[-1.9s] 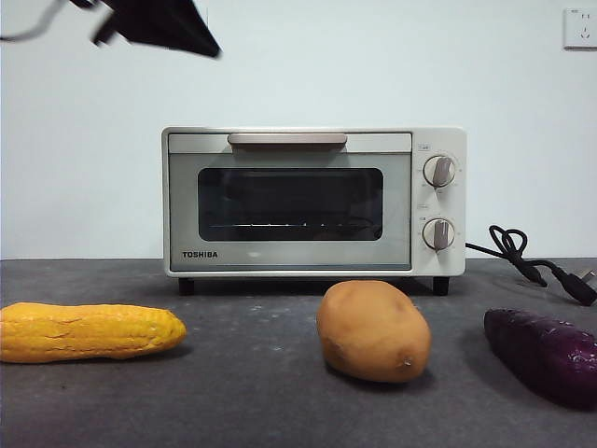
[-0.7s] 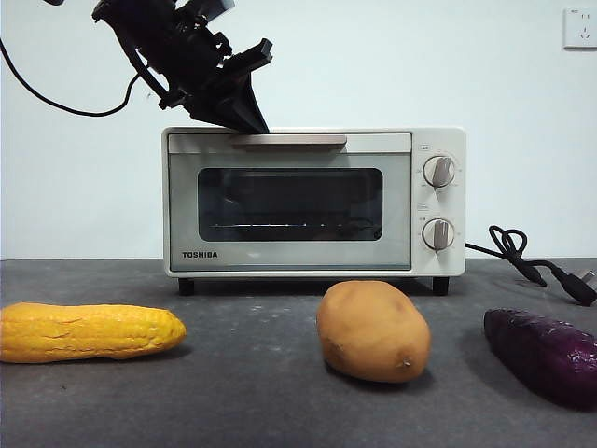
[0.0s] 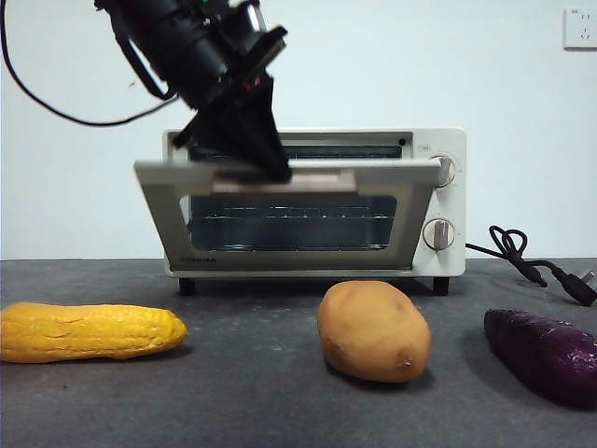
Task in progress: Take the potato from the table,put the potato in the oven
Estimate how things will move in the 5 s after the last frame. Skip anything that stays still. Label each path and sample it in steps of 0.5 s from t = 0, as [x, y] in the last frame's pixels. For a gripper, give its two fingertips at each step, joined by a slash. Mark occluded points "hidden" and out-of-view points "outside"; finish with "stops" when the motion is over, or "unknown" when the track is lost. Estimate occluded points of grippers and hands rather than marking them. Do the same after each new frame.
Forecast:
potato: [374, 331] [374, 331] [374, 331] [374, 331] [376, 331] [376, 310] [351, 223] [327, 143] [338, 172] [345, 200] [338, 205]
oven door with glass window: [288, 216] [287, 280] stops
left gripper: [285, 181]/[290, 176] [265, 199]/[269, 195] [220, 16]/[225, 13] outside outside outside outside outside outside outside outside
right gripper: outside outside [466, 42]/[553, 129] [349, 223]/[455, 250] [321, 305]/[428, 314] [331, 297]/[423, 295] [313, 203]/[397, 215] [300, 124]/[363, 150] [314, 155]/[368, 180] [322, 185]/[372, 208] [316, 171]/[378, 212]

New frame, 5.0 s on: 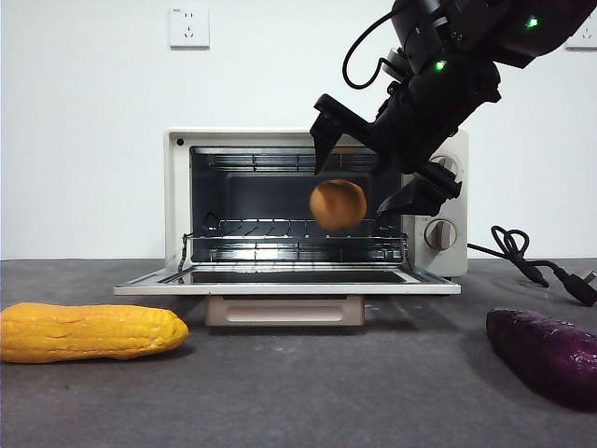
oven door with glass window: [287, 280] [287, 280] [287, 280] [287, 280] [288, 278] [290, 250] [291, 203] stops
left gripper: outside outside [104, 96]/[109, 92] [121, 226]/[125, 222] [139, 305]/[143, 300] [160, 275]/[164, 271] [180, 203]/[182, 199] [183, 181]/[185, 177] [144, 74]/[147, 70] outside outside
right gripper: [315, 174]/[377, 215] [360, 94]/[427, 128] [471, 0]/[532, 8] outside outside outside outside outside outside outside outside

